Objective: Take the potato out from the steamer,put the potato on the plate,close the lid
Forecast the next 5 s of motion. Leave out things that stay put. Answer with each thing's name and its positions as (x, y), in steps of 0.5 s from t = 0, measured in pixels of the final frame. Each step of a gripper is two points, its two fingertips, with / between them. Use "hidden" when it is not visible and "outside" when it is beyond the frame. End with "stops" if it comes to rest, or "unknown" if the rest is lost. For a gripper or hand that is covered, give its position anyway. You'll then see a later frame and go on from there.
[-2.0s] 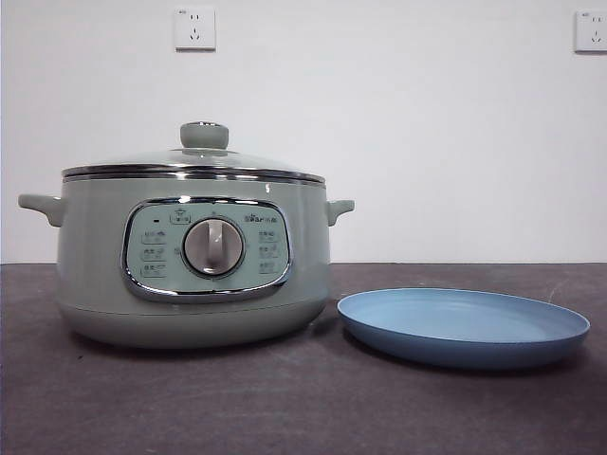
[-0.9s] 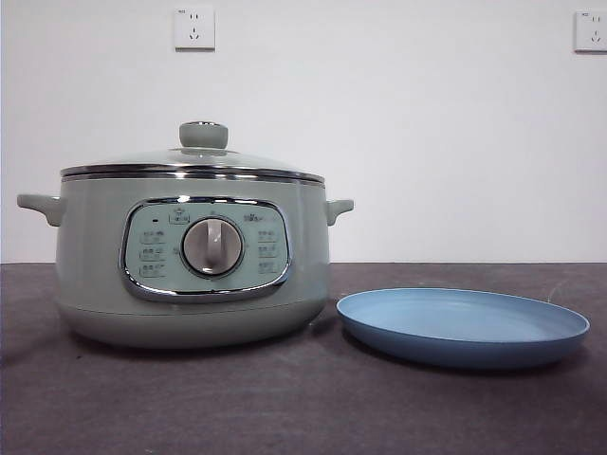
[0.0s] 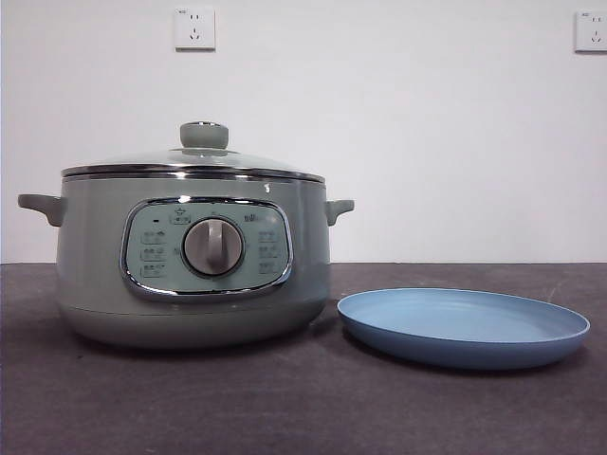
glass steamer lid: (193, 159) (193, 159) (193, 159) (193, 159) (193, 159) (193, 159) (193, 159) (193, 159) (188, 147) (174, 100) (171, 2)
left gripper: outside outside outside outside (165, 82)/(226, 57) (172, 139)/(233, 121) (180, 138)/(227, 128) (180, 150)/(230, 147) (184, 128)/(225, 130) (171, 76)/(214, 85) outside

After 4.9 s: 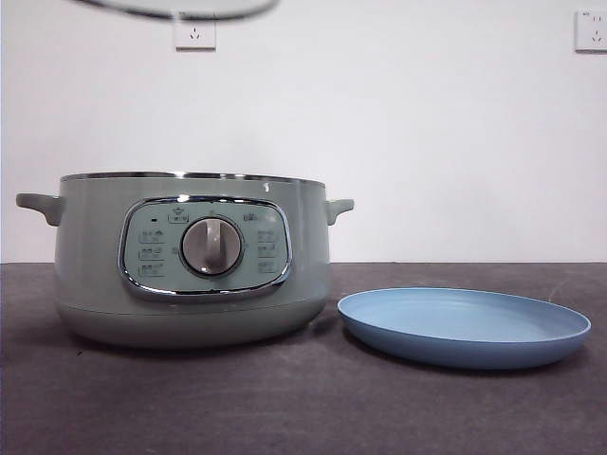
orange-brown potato: hidden hidden hidden hidden hidden (310, 74) hidden (496, 77) (481, 267) (482, 305) (486, 305)
right gripper: outside outside (265, 34)/(277, 33) (155, 188)/(227, 204) (178, 233)/(218, 237) (285, 59)/(324, 54) outside (463, 63)/(508, 53) (446, 252)/(496, 246) (445, 255)/(506, 252) (456, 119)/(534, 135)

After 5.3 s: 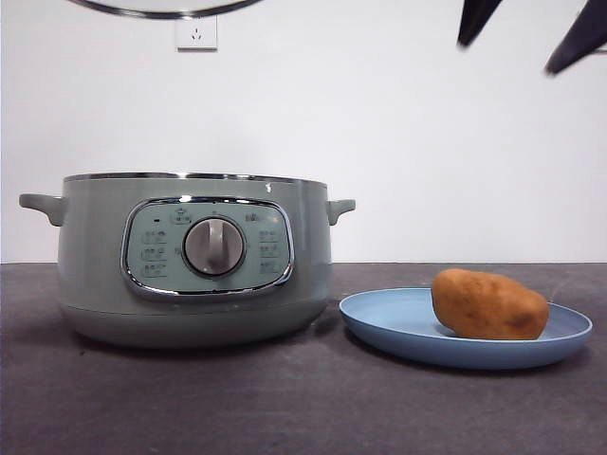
glass steamer lid: (166, 2) (191, 26) (203, 88) (202, 137) (197, 159) stops
left gripper: outside outside (189, 55)/(232, 54) (194, 113)/(236, 113) (196, 147)/(236, 146) (187, 148)/(235, 145) (175, 149)/(232, 143) outside outside outside outside
right gripper: (462, 46)/(549, 73) (504, 2)/(587, 32) (510, 9)/(598, 38) (510, 9)/(598, 38) (510, 9)/(598, 38) (510, 9)/(598, 38) (509, 5)/(568, 26) (507, 0)/(532, 12) outside outside outside

